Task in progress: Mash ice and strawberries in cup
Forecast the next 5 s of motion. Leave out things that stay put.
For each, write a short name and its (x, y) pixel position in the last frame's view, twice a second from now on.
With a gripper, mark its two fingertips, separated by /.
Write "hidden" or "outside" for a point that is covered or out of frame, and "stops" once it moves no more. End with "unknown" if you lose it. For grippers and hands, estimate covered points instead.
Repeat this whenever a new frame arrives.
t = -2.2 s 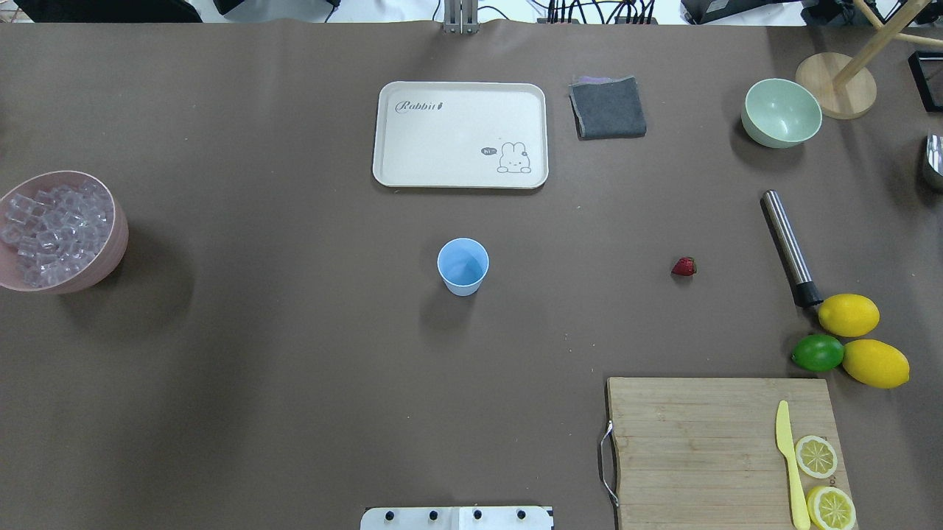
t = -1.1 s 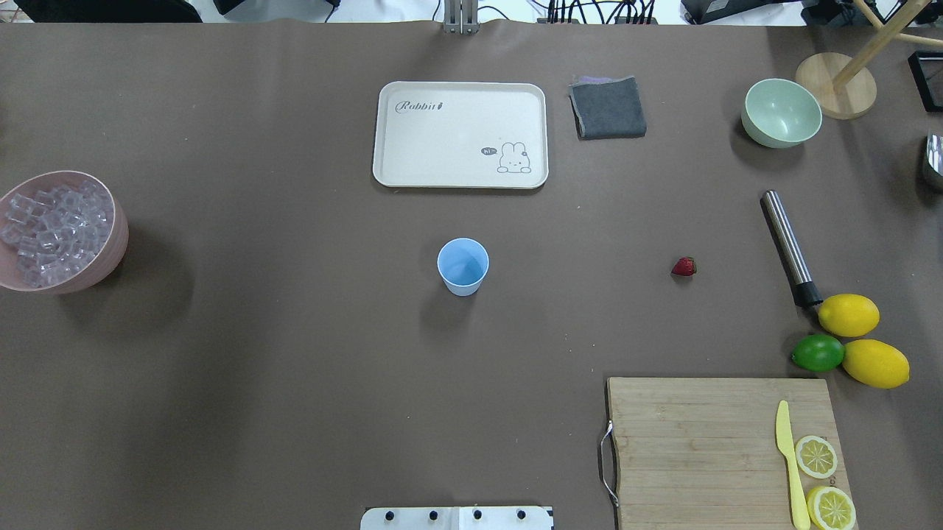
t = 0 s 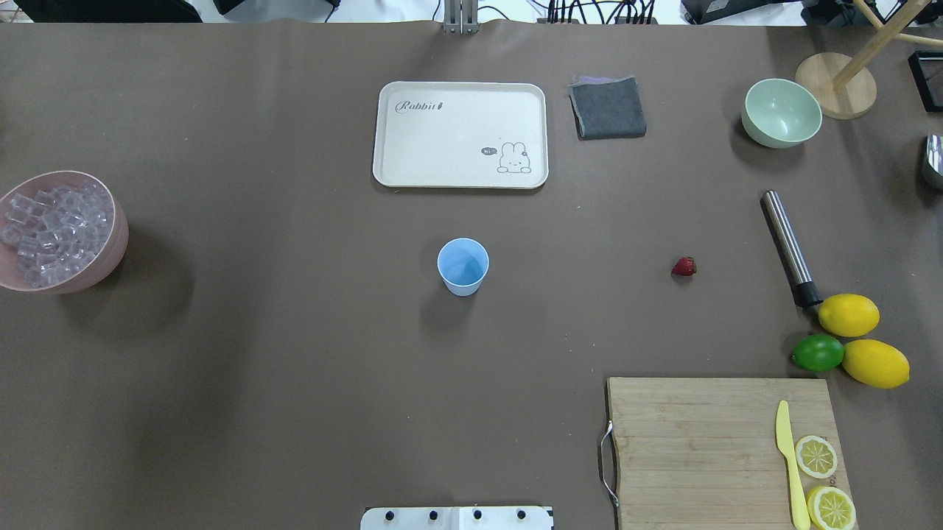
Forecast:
robot's left gripper: outside outside outside outside outside outside/(31, 210) (12, 270)/(60, 276) (17, 276)/(61, 282) (35, 270)/(71, 275) (40, 268)/(73, 274) (46, 268)/(72, 274)
robot's right gripper: outside outside outside (941, 187)/outside (912, 193)/outside stops

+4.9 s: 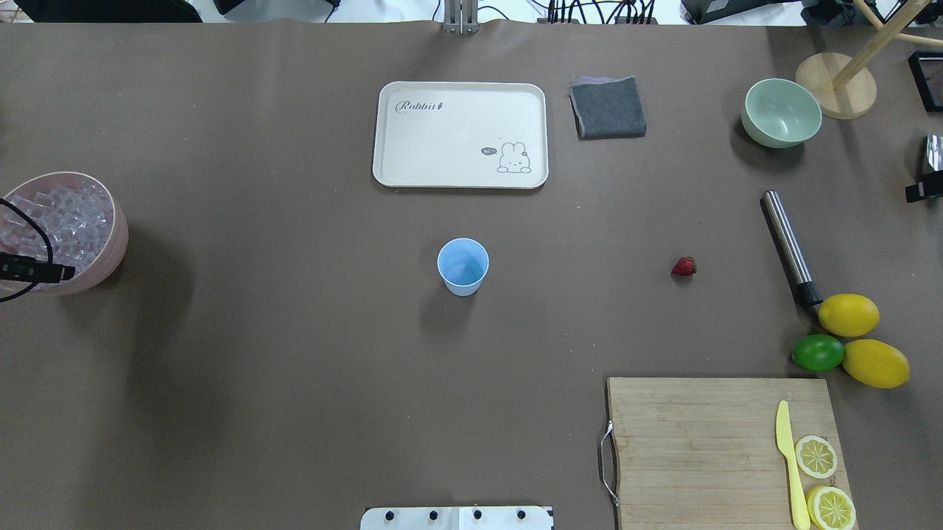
clear ice cube: (68, 266) (69, 247) (75, 222) (145, 133) (286, 147) (411, 196) (431, 215) (450, 235) (463, 249) (463, 260) (463, 277)
robot's left gripper: (44, 268)/(72, 274) (58, 266)/(71, 269) (62, 215)/(75, 217) (142, 129)/(154, 125) (290, 142)/(302, 136) (406, 194)/(419, 187) (460, 246)/(473, 240) (457, 241)/(470, 235) (451, 239)/(464, 233) (448, 243)/(466, 235) (407, 254)/(461, 241)

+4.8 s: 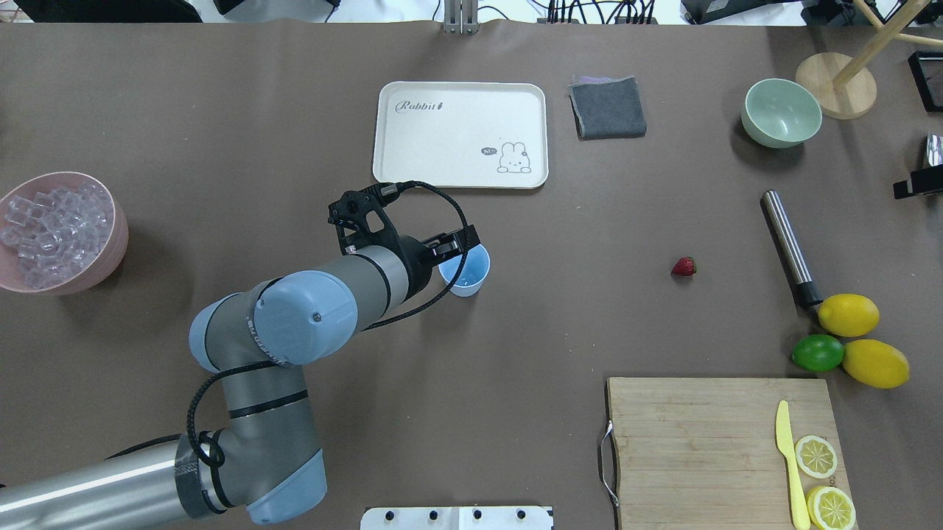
robot's left gripper: (425, 250)/(469, 235) (356, 250)/(415, 243) (236, 217)/(298, 224) (97, 188)/(159, 206) outside/(48, 231) outside/(40, 248) (9, 250)/(60, 265) (17, 261)/(66, 275) (24, 269)/(73, 285) (39, 269)/(80, 282) (59, 267)/(83, 275)
robot's right gripper: (898, 191)/outside (898, 192)/outside (898, 193)/outside (881, 203)/(937, 198) (860, 209)/(916, 203) stops

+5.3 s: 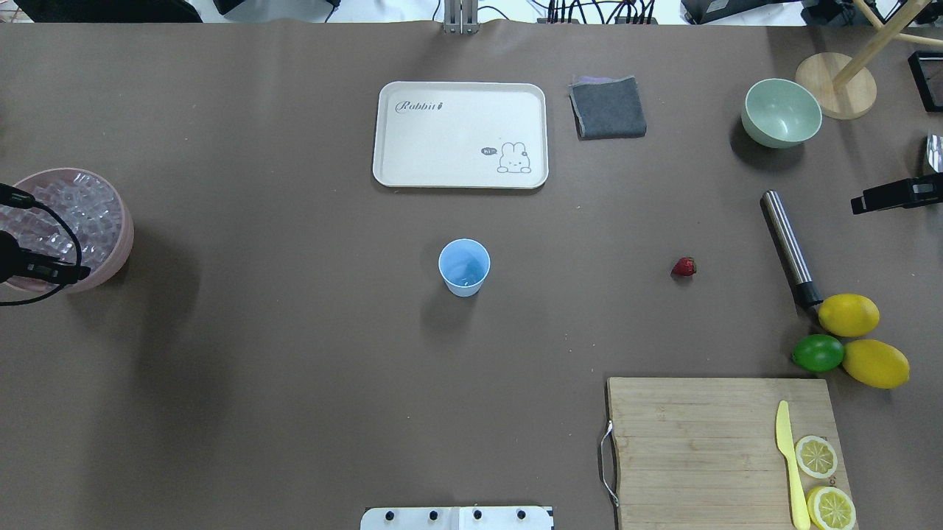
clear ice cube: (84, 261) (84, 257) (84, 253) (151, 230) (232, 203) (314, 176) (379, 199) (439, 234) (461, 255) (461, 266) (461, 271)
robot's left gripper: (62, 266)/(86, 274) (65, 266)/(88, 274) (66, 259)/(88, 267) (68, 210)/(92, 216) (124, 164)/(147, 163) (291, 177)/(313, 170) (400, 209)/(423, 198) (440, 241)/(463, 230) (452, 257)/(475, 246) (441, 264)/(479, 246) (426, 268)/(474, 248)

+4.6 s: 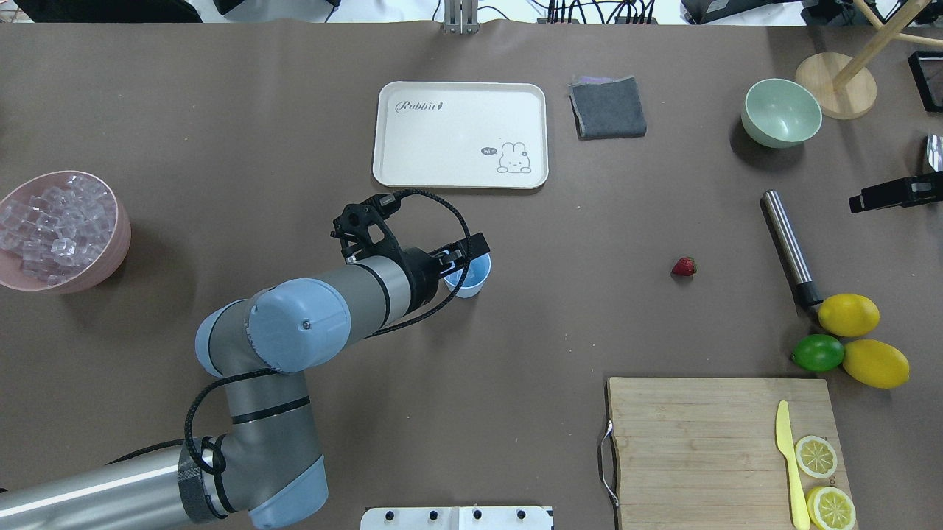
robot's left gripper: (437, 266)/(482, 245) (401, 270)/(454, 254) (252, 236)/(317, 237) (19, 191)/(89, 207) outside outside outside outside outside stops
robot's right gripper: (853, 206)/(909, 198) (846, 198)/(901, 191) (766, 183)/(821, 182) (654, 207)/(710, 211) (607, 229)/(664, 234) (612, 248)/(666, 249) (642, 250)/(695, 247) (658, 259)/(710, 255) (659, 268)/(709, 264) (666, 269)/(689, 267) (639, 255)/(660, 253)

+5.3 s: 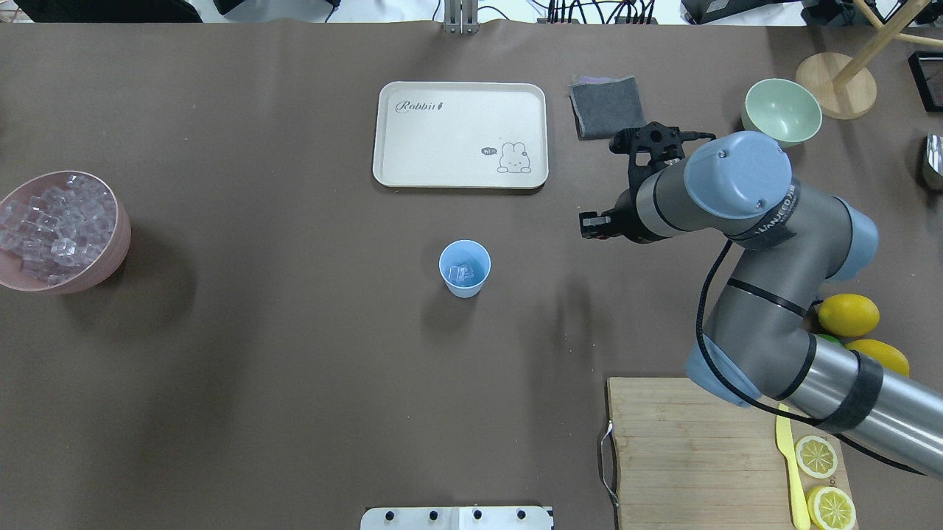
robot's right gripper: (586, 233)/(607, 231) (486, 227)/(509, 226) (439, 237)/(462, 236) (450, 244)/(473, 243) (446, 259)/(486, 257) (474, 259)/(534, 253) (566, 206)/(626, 193) (677, 174)/(737, 162) (750, 172)/(807, 159) (776, 200)/(827, 190) (768, 203)/(818, 196)

